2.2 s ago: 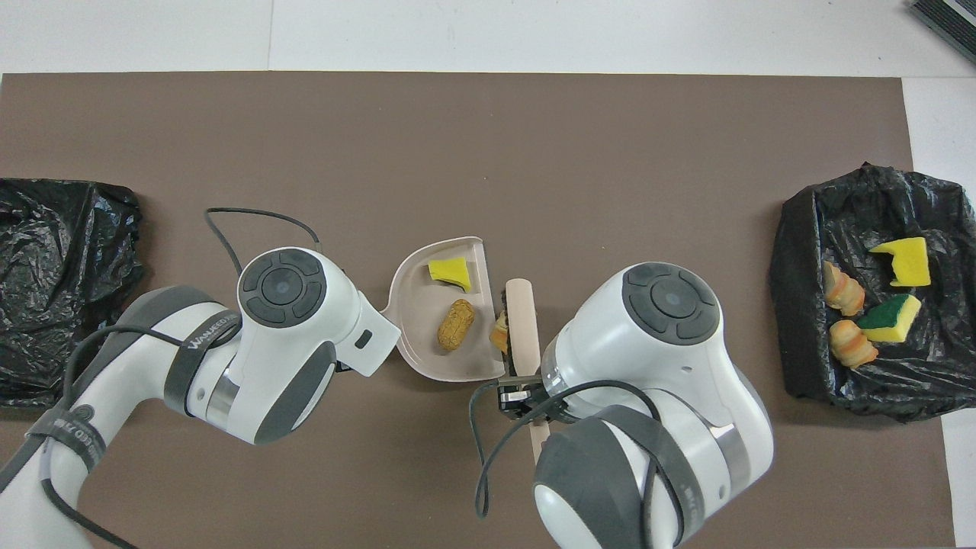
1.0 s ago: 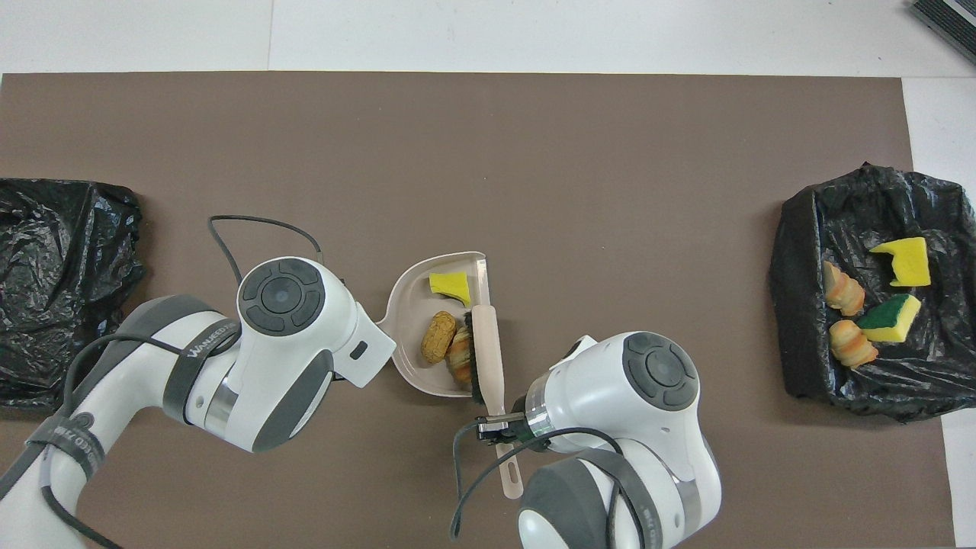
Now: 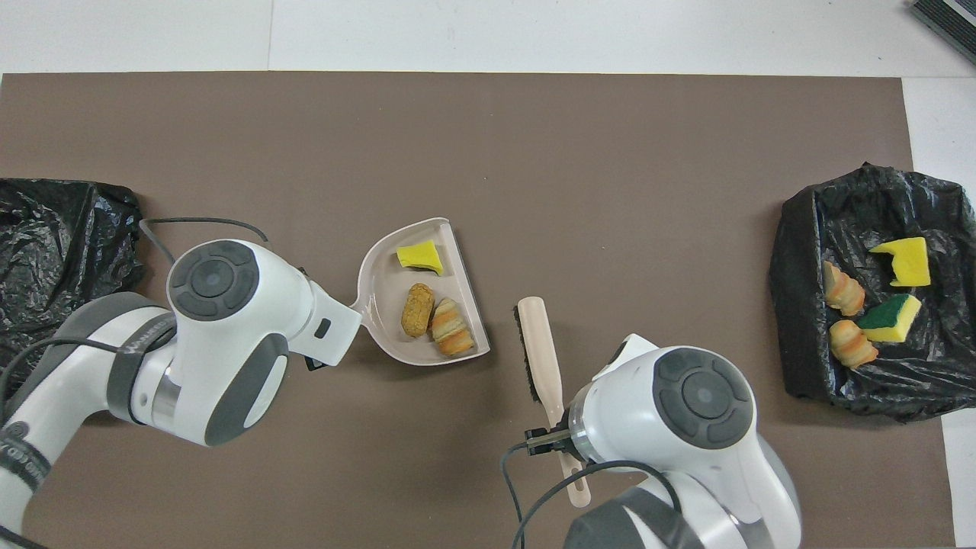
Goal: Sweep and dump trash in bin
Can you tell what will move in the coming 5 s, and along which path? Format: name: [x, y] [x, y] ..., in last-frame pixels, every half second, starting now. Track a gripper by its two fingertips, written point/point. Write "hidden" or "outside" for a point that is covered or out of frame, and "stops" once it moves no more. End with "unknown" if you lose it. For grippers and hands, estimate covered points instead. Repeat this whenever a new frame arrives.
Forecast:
beige dustpan: [409, 297] [328, 275] [233, 264] [87, 281] [13, 308] [2, 347] [2, 327] hidden hidden hidden [2, 156]
beige hand brush: [551, 395] [491, 431] [468, 450] stops
yellow sponge piece: [419, 256] [331, 229] [236, 218] [81, 234] hidden hidden hidden hidden hidden hidden [2, 192]
brown nugget: [416, 308] [340, 285] [248, 276] [91, 296] hidden hidden hidden hidden [8, 288] [5, 307] [5, 307]
striped croissant piece: [451, 328] [383, 296] [295, 282] [143, 299] [22, 329] hidden hidden [24, 318] [40, 317] stops
robot's left gripper: [327, 332]/[321, 314] [242, 334]/[231, 316] [139, 337]/[127, 319] outside outside outside outside outside outside outside outside
robot's right gripper: [572, 435]/[555, 438] [505, 480]/[488, 481] [479, 497]/[462, 498] [491, 495]/[450, 497] [545, 458]/[476, 463] [641, 389]/[565, 405] [763, 318]/[687, 341] [858, 290]/[780, 302] [894, 278]/[815, 284] [904, 284]/[824, 285] [910, 280]/[829, 279]

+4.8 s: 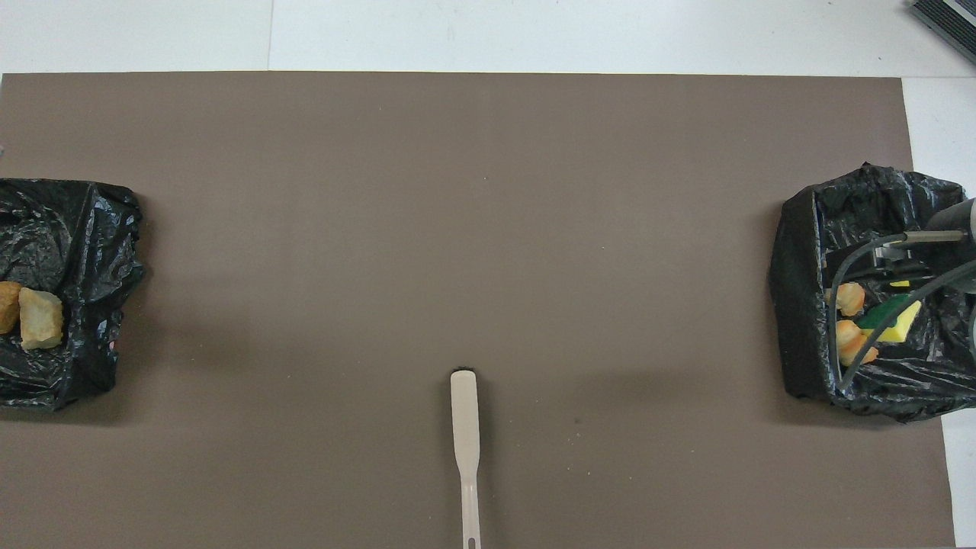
beige dustpan: hidden [2, 160] [3, 179] [8, 213] [37, 208] [102, 177] [277, 175] [418, 188] [447, 202] [464, 216] [468, 220]
yellow sponge piece: hidden [8, 207] [18, 233] stops
robot's left gripper: outside outside outside outside outside [29, 271]/[4, 256] [263, 266]/[240, 259] [405, 273]/[385, 269] [445, 281]/[425, 280] [465, 292]/[446, 291] [467, 290]/[447, 289]
robot's right gripper: [909, 279]/[828, 278] [906, 275]/[824, 275] [907, 271]/[825, 269] [912, 271]/[831, 269] [915, 269]/[833, 267] [921, 268]/[838, 265] [918, 244]/[836, 242] stops

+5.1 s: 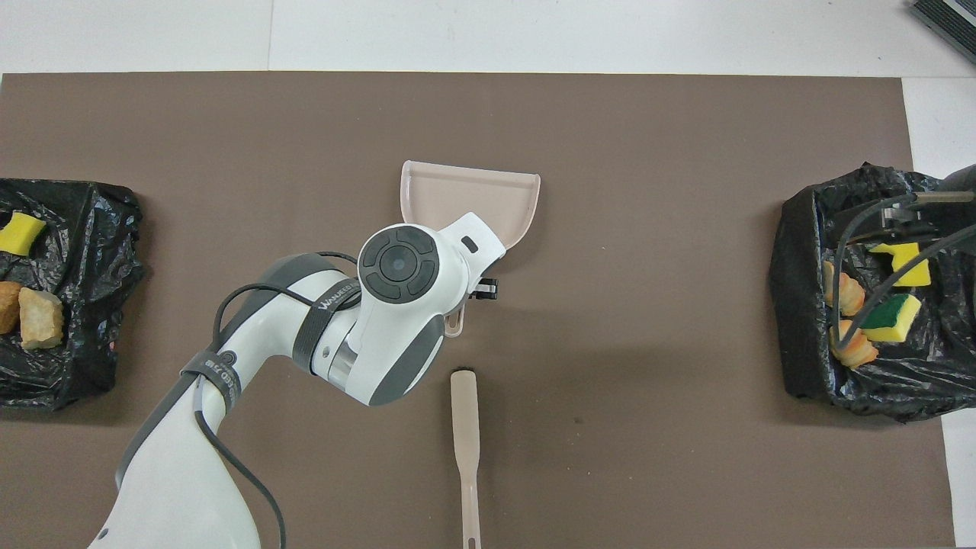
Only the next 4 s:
robot's left gripper: [468, 289]/[447, 287] [471, 282]/[413, 281] [400, 260]/[336, 266] [310, 275]/[240, 280] [229, 286]/[158, 295] [160, 303]/[87, 309] [110, 263]/[26, 268] [57, 264]/outside [61, 266]/outside

